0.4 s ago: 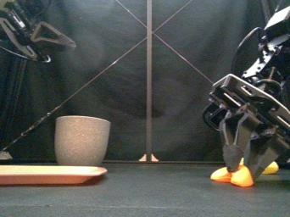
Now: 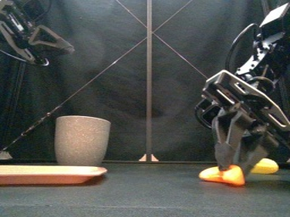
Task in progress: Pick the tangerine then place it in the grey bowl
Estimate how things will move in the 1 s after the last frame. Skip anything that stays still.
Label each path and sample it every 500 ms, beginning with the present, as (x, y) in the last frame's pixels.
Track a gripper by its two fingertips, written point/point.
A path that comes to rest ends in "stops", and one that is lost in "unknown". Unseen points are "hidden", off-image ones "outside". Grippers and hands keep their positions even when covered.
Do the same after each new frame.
orange tangerine segment: (223, 175) (186, 136) (139, 88)
right gripper: (223, 170)/(241, 179) (191, 129)/(203, 139) (143, 83)/(148, 90)

